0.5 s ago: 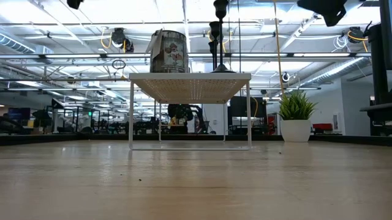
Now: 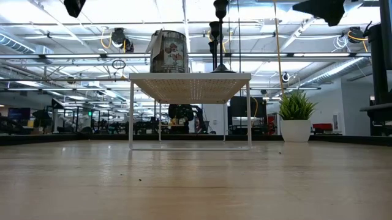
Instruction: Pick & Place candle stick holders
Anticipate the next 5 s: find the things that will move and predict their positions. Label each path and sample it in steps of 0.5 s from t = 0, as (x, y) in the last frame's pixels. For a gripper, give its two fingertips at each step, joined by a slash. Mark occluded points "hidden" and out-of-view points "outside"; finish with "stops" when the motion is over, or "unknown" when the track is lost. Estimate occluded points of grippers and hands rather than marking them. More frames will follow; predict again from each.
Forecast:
robot's left gripper: outside (98, 23)/(98, 22) (89, 46)/(89, 46) (90, 44)/(89, 44) (94, 47)/(94, 47) (99, 56)/(99, 56) (101, 61)/(101, 61) (100, 65)/(100, 65) stops
robot's right gripper: outside/(295, 5) outside/(303, 4) outside/(309, 14) (328, 7)/(328, 8) (335, 17)/(335, 17) (334, 23)/(334, 24) (340, 34)/(340, 34) (338, 54)/(338, 54) (345, 62)/(345, 62) stops

